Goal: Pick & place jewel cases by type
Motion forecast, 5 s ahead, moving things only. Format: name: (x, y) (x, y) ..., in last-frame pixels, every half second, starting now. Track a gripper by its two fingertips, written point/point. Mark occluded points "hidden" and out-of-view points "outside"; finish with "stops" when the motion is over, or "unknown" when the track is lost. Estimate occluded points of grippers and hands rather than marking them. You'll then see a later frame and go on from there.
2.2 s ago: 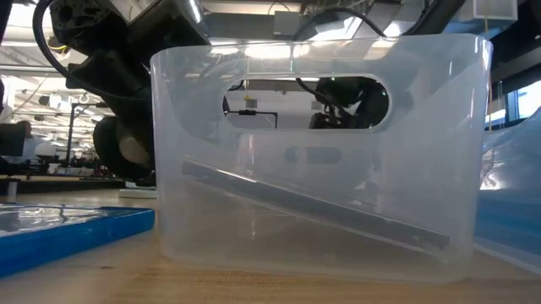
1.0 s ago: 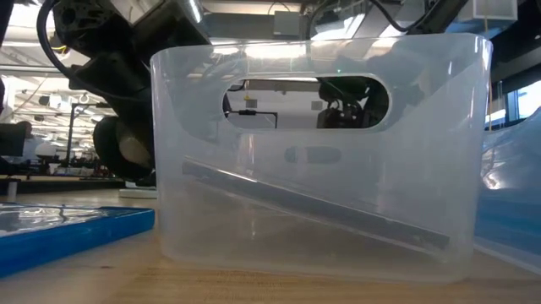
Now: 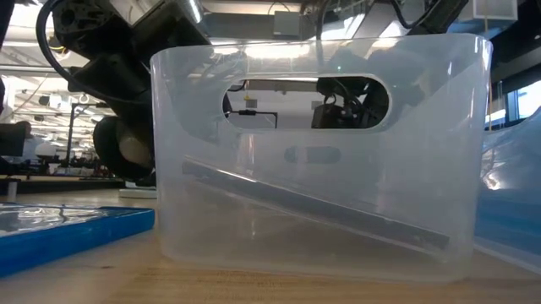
translucent plastic bin: (320, 157) (320, 156) (321, 155) (322, 155) (324, 155) (325, 154) (329, 151) stops
black jewel case: (314, 207) (315, 207) (315, 208) (316, 209) (317, 209) (318, 210) (321, 213) stops
left gripper: (224, 173)/(211, 182) (224, 173)/(211, 182) (224, 173)/(211, 182) (224, 173)/(211, 182) (224, 173)/(211, 182) (225, 172)/(212, 181) (228, 167)/(217, 176) stops
right gripper: (321, 186)/(351, 186) (321, 183)/(346, 186) (321, 181)/(342, 185) (320, 175)/(336, 182) (317, 165)/(330, 173) (315, 160)/(327, 169) (303, 139)/(313, 149) (292, 126)/(301, 136) (296, 131)/(304, 141) (292, 129)/(301, 140) (284, 124)/(297, 136)

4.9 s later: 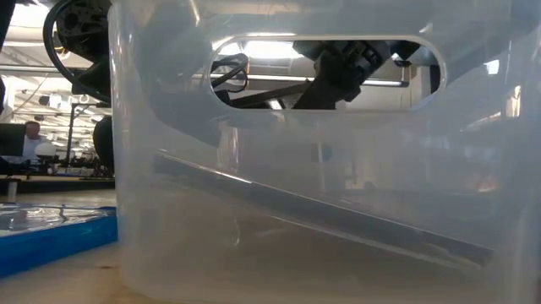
translucent plastic bin: (331, 149) (331, 149) (331, 149) (331, 149) (331, 149) (331, 149) (331, 149) (320, 147) stops
black jewel case: (323, 215) (323, 215) (323, 215) (323, 215) (323, 215) (323, 215) (323, 215) (308, 225) (310, 223) (317, 219) (317, 219)
black jewel case: (274, 117) (275, 119) (276, 122) (279, 107) (283, 86) (290, 54) (306, 65) (309, 98) (313, 137) (320, 176) (320, 180)
left gripper: (230, 165)/(220, 173) (229, 165)/(219, 173) (228, 165)/(218, 173) (225, 153)/(213, 161) (219, 140)/(206, 149) (216, 135)/(203, 144) stops
right gripper: (283, 122)/(296, 135) (290, 129)/(301, 138) (296, 135)/(306, 142) (299, 120)/(310, 126) (309, 76)/(330, 92) (326, 51)/(355, 69) (362, 61)/(395, 80) (363, 91)/(405, 99) (356, 82)/(398, 97) (348, 63)/(389, 89) (374, 84)/(402, 105)

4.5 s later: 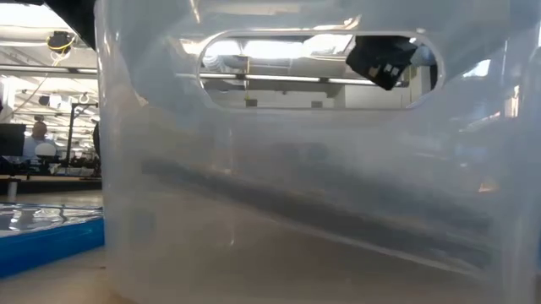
left gripper: (216, 135)/(203, 144) (216, 135)/(203, 144) (216, 135)/(203, 144) (216, 135)/(203, 144) (216, 135)/(203, 144) (216, 135)/(203, 144) (217, 138)/(204, 146) (227, 152)/(214, 159) (249, 177)/(236, 181) (255, 182)/(243, 186) (257, 182)/(245, 186)
right gripper: (348, 63)/(389, 89) (374, 84)/(402, 105) (393, 127)/(414, 135) (393, 169)/(418, 169) (385, 173)/(410, 173) (361, 168)/(389, 168) (331, 156)/(359, 158) (320, 151)/(347, 154) (349, 169)/(378, 170) (357, 176)/(386, 176) (359, 181)/(388, 181)

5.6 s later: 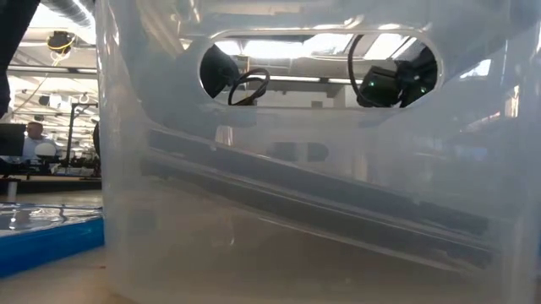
right gripper: (368, 190)/(393, 190) (368, 194)/(393, 194) (358, 194)/(383, 194) (355, 194)/(380, 194) (353, 194)/(378, 194) (348, 194)/(371, 194) (347, 194)/(368, 194) (347, 193)/(366, 194) (345, 188)/(361, 191) (340, 183)/(354, 187) (335, 178)/(347, 183)

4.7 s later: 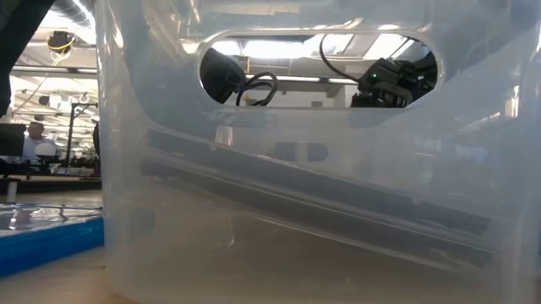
left gripper: (262, 186)/(249, 190) (262, 186)/(249, 190) (262, 186)/(249, 190) (262, 186)/(249, 190) (262, 186)/(249, 190) (262, 186)/(249, 190) (261, 182)/(249, 187) (260, 179)/(248, 183) (260, 167)/(248, 171) (260, 165)/(248, 169) (264, 176)/(251, 180)
right gripper: (338, 182)/(351, 186) (328, 171)/(339, 177) (309, 152)/(318, 159) (299, 139)/(309, 147) (297, 131)/(307, 140) (296, 122)/(306, 132) (303, 110)/(316, 127) (309, 98)/(325, 122) (321, 122)/(347, 135) (355, 160)/(380, 165) (380, 173)/(406, 173)

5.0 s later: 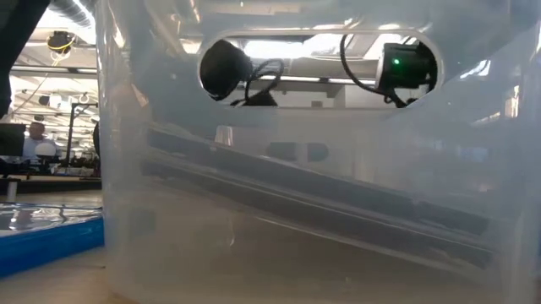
left gripper: (264, 176)/(251, 180) (271, 180)/(259, 184) (279, 183)/(266, 188) (283, 186)/(270, 190) (283, 186)/(270, 190) (283, 186)/(270, 190) (283, 186)/(270, 190) (283, 184)/(270, 188) (283, 182)/(270, 186) (282, 178)/(270, 182) (281, 170)/(268, 174)

